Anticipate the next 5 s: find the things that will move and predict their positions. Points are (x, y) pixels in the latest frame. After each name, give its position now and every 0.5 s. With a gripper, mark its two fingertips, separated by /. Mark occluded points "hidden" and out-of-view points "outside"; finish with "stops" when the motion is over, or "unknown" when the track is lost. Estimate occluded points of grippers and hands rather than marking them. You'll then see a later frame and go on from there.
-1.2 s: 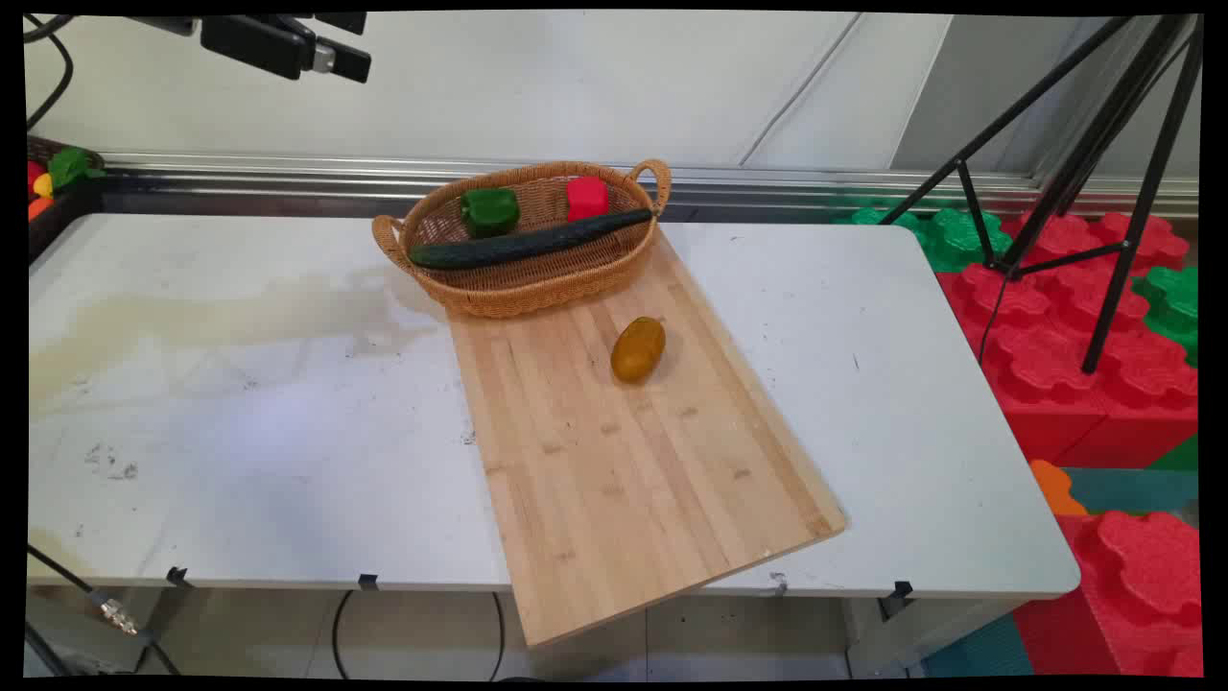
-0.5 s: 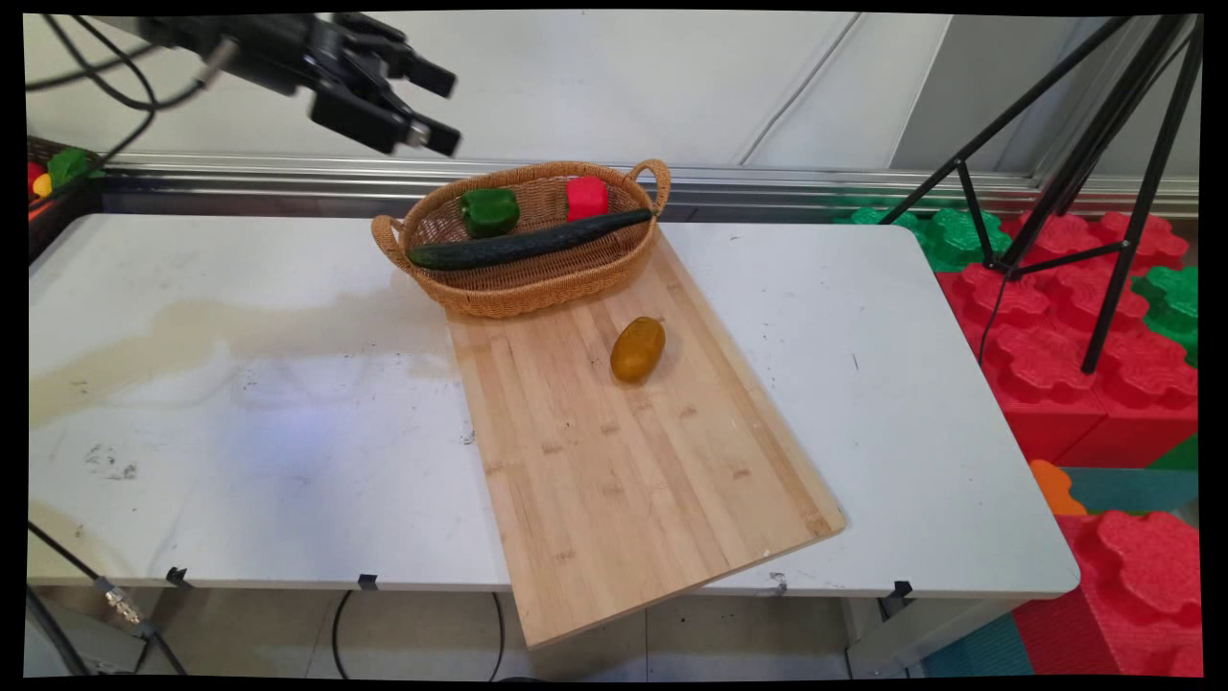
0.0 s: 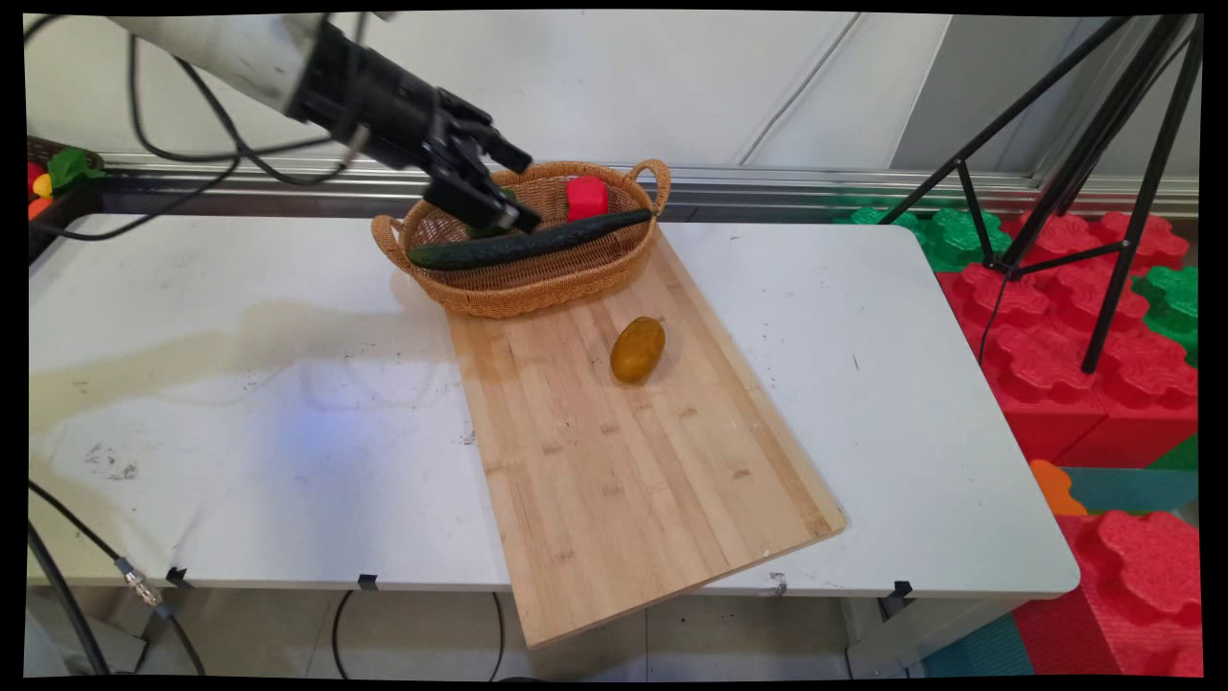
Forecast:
yellow-brown oval fruit: (637, 349) (637, 349) (637, 349) (637, 349) (637, 349) (637, 349) (637, 349) (635, 349) (631, 344) (626, 329) (610, 286)
black robot gripper: (535, 225)/(528, 165) (570, 267)/(562, 221) (606, 309)/(596, 277) (634, 340)/(622, 315) (647, 352)/(633, 326) (659, 363)/(642, 335) (663, 370)/(646, 341) (664, 370)/(647, 344) (663, 361)/(647, 338) (659, 347)/(644, 324) (642, 307)/(628, 282)

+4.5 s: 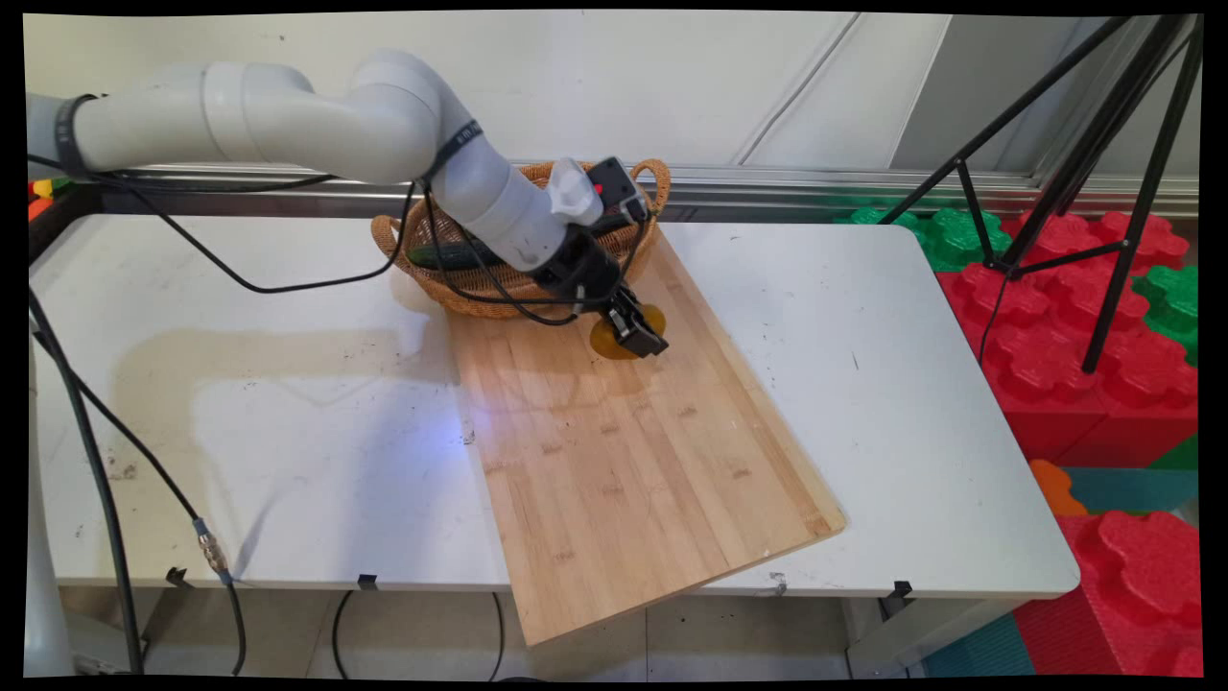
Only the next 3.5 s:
yellow-brown oval fruit: (627, 332) (611, 289) (586, 244) (549, 199) (516, 170) (500, 176) (502, 196) (500, 206)
black robot gripper: (660, 349)/(645, 326) (643, 310)/(629, 284) (619, 265)/(605, 235) (584, 215)/(567, 181) (552, 184)/(535, 151) (533, 191)/(518, 156) (535, 212)/(519, 181) (529, 220)/(514, 191)

